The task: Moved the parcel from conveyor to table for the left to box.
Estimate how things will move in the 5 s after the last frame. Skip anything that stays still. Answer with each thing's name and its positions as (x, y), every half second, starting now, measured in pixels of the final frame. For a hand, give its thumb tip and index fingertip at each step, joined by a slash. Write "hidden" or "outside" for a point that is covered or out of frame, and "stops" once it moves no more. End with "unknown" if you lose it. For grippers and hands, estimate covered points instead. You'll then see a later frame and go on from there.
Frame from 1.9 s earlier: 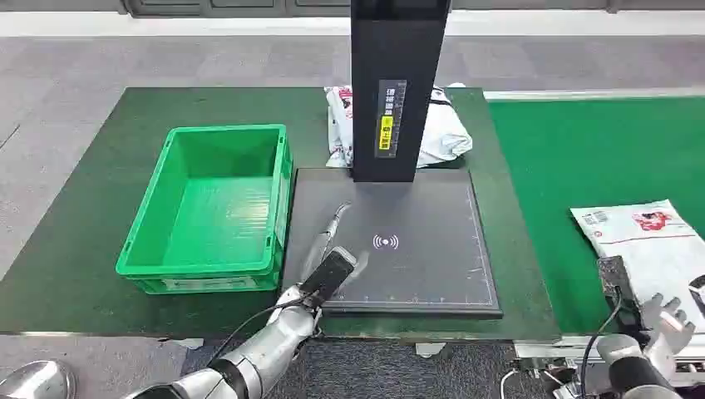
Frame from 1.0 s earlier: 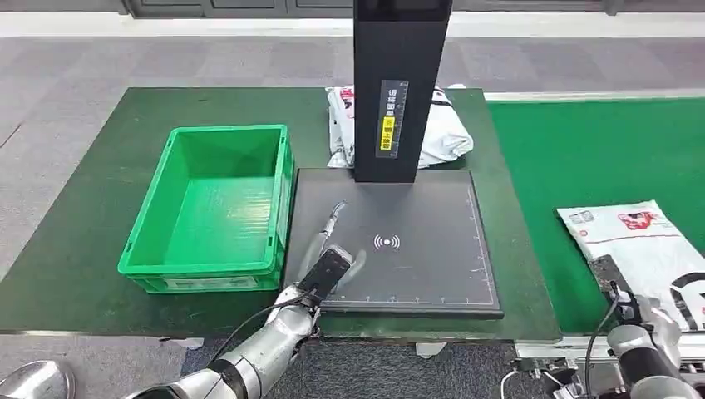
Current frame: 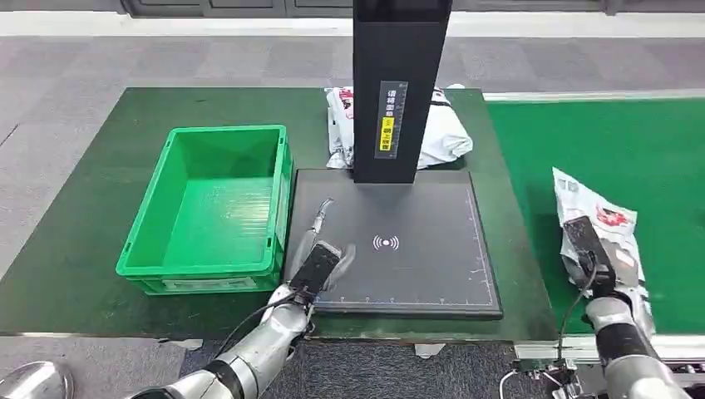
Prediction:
white plastic mailer parcel: (604, 248) (499, 240) (427, 238) (400, 236) (391, 234) (385, 238) (382, 244) (385, 245) (383, 242) (363, 231) (290, 182)
white plastic mailer parcel: hidden hidden (703, 219) (701, 223) (698, 228) (695, 233) (692, 238) (688, 241) (686, 246) (684, 250) (681, 253)
left robot hand: (352, 245)/(332, 199) (339, 227)/(310, 181) (334, 214)/(302, 168) (334, 212)/(304, 167) (337, 215)/(308, 169) (343, 218)/(317, 170) (360, 238)/(345, 187) (379, 267)/(376, 221) (377, 274)/(385, 248) (356, 264)/(363, 231) (293, 205)/(285, 177)
right robot hand: (571, 265)/(600, 240) (455, 267)/(477, 238) (382, 270)/(396, 237) (361, 263)/(376, 214) (365, 247)/(377, 201) (389, 227)/(388, 197) (439, 204)/(444, 180) (478, 193)/(512, 165) (500, 204)/(538, 172) (497, 215)/(532, 186) (496, 222)/(531, 194)

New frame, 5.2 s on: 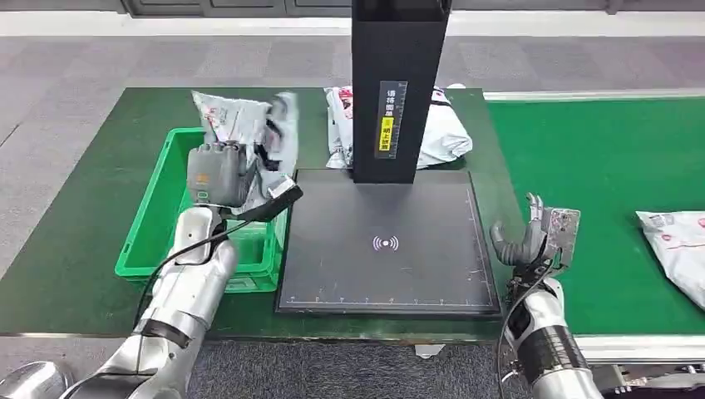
white plastic mailer parcel: (247, 152) (203, 176) (189, 202) (207, 212) (206, 209) (206, 214) stops
white plastic mailer parcel: (680, 254) (676, 256) (673, 259) (670, 262) (666, 265) (663, 266) (658, 268) (656, 270) (654, 272) (648, 273) (641, 273)
left robot hand: (257, 168)/(238, 144) (227, 171)/(209, 144) (220, 190)/(207, 166) (245, 185)/(225, 154) (257, 165)/(248, 148) (305, 181)/(290, 149) (349, 200)/(331, 158) (362, 214)/(343, 170) (357, 224)/(336, 180) (351, 223)/(329, 179) (347, 222)/(326, 179)
right robot hand: (496, 224)/(531, 195) (493, 222)/(529, 192) (491, 235)/(522, 204) (490, 236)/(521, 205) (489, 234)/(519, 201) (532, 245)/(557, 217) (579, 269)/(611, 243) (606, 291)/(640, 272) (619, 309)/(648, 300) (600, 284)/(633, 252) (613, 298)/(645, 278)

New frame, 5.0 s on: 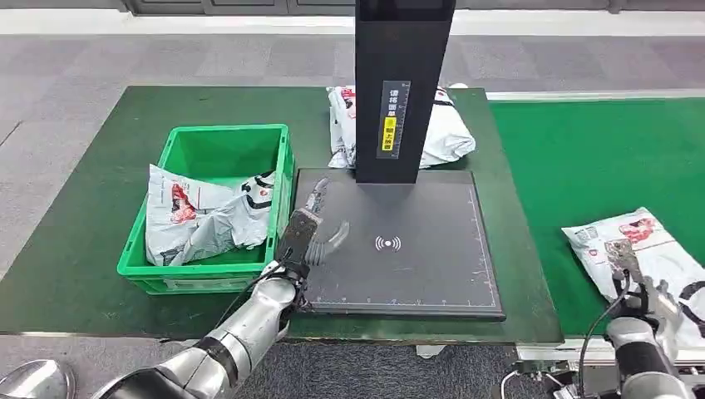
white plastic mailer parcel: (641, 273) (629, 272) (616, 272) (571, 255) (490, 239) (413, 231) (410, 231) (409, 232) (410, 234) (415, 247) (423, 267)
white plastic mailer parcel: hidden hidden (701, 225) (698, 228) (695, 234) (693, 239) (691, 243) (688, 247) (685, 252) (682, 256) (680, 260)
left robot hand: (347, 222)/(326, 179) (344, 222)/(323, 179) (341, 222)/(320, 179) (338, 220)/(316, 176) (334, 214)/(310, 170) (332, 209)/(308, 166) (329, 210)/(306, 167) (337, 217)/(319, 175) (352, 229)/(341, 189) (370, 257)/(369, 221) (389, 295)/(400, 265)
right robot hand: (613, 298)/(645, 278) (605, 302)/(636, 280) (597, 307)/(626, 282) (533, 274)/(561, 250) (432, 256)/(456, 227) (370, 266)/(388, 230) (373, 263)/(388, 222) (403, 240)/(423, 202) (451, 204)/(481, 174) (478, 192)/(513, 163) (490, 196)/(527, 162)

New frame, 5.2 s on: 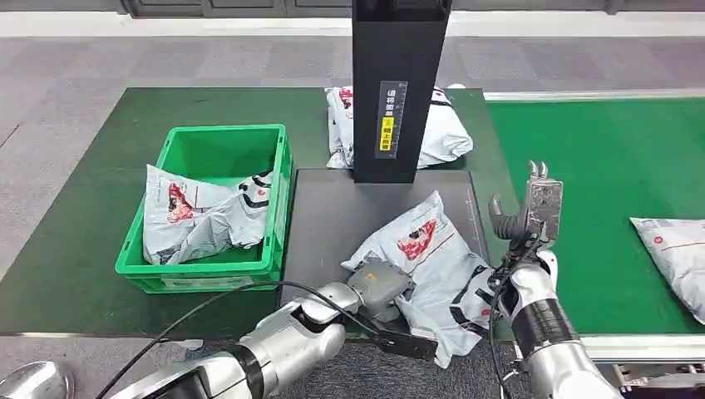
white plastic mailer parcel: (426, 276) (413, 249) (317, 168) (239, 143) (205, 171) (218, 181) (231, 191) (233, 196) (233, 200) (231, 195) (227, 191)
white plastic mailer parcel: (679, 261) (675, 264) (672, 267) (668, 269) (665, 271) (661, 272) (655, 273) (649, 274) (643, 275) (637, 276) (631, 276)
left robot hand: (397, 311)/(412, 283) (384, 268)/(395, 235) (297, 188)/(292, 154) (238, 168)/(225, 136) (231, 192)/(219, 160) (254, 199)/(238, 168) (271, 190)/(249, 168) (273, 186)/(250, 165) (270, 183)/(249, 162) (250, 160)/(240, 135) (248, 144)/(238, 112)
right robot hand: (495, 197)/(532, 162) (498, 201)/(536, 168) (503, 211)/(540, 178) (504, 219)/(538, 185) (505, 223)/(538, 189) (507, 223)/(538, 186) (500, 226)/(531, 190) (497, 224)/(524, 195) (496, 221)/(519, 200) (498, 225)/(520, 205) (504, 228)/(528, 210)

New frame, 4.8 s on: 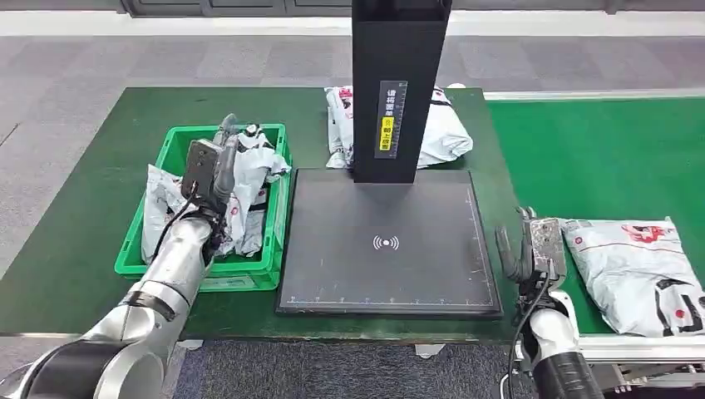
white plastic mailer parcel: (203, 216) (203, 216) (203, 216) (203, 216) (203, 216) (203, 216) (196, 219) (189, 222) (189, 221) (193, 220) (196, 219)
white plastic mailer parcel: (229, 191) (224, 191) (222, 191) (222, 191) (222, 191) (222, 191) (215, 193) (207, 195) (207, 194) (211, 193) (214, 192)
white plastic mailer parcel: (633, 276) (626, 276) (619, 276) (613, 276) (602, 276) (590, 276) (573, 266) (512, 224) (463, 203) (437, 208) (411, 213)
left robot hand: (235, 143)/(233, 116) (269, 146)/(245, 106) (309, 162)/(279, 117) (353, 188)/(329, 141) (359, 198)/(336, 152) (356, 200)/(333, 154) (353, 198)/(330, 152) (350, 194)/(327, 149) (347, 192)/(325, 147) (344, 192)/(323, 147) (342, 191)/(320, 146)
right robot hand: (500, 228)/(521, 208) (510, 229)/(538, 212) (544, 252)/(577, 233) (596, 290)/(630, 266) (597, 306)/(619, 277) (585, 306)/(601, 275) (554, 286)/(565, 252) (472, 238)/(478, 205) (418, 212)/(423, 180) (398, 209)/(405, 174) (378, 206)/(387, 169)

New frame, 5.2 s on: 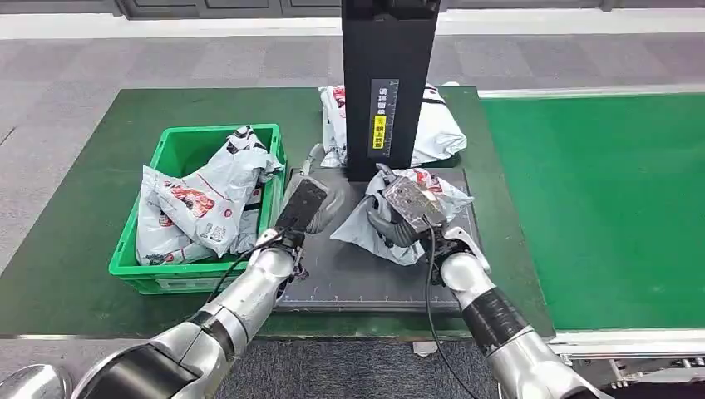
white plastic mailer parcel: (216, 192) (216, 192) (216, 192) (216, 192) (216, 192) (216, 192) (218, 195) (226, 200) (235, 202) stops
white plastic mailer parcel: (401, 215) (391, 223) (405, 229) (417, 242) (407, 235) (313, 152) (218, 142) (181, 164) (206, 165) (200, 170) (202, 173)
left robot hand: (340, 191)/(319, 145) (352, 204)/(335, 155) (374, 228)/(378, 190) (381, 250)/(386, 218) (369, 253)/(374, 224) (286, 181)/(280, 144) (216, 167)/(204, 131) (199, 193)/(189, 163) (223, 202)/(215, 173) (212, 189)/(197, 159) (209, 187)/(189, 158)
right robot hand: (370, 205)/(380, 166) (369, 204)/(376, 163) (456, 164)/(471, 136) (470, 170)/(484, 142) (482, 177)/(497, 149) (489, 189)/(507, 164) (493, 196)/(511, 171) (492, 200)/(508, 174) (487, 207)/(501, 179) (484, 207)/(499, 180) (483, 202)/(498, 175)

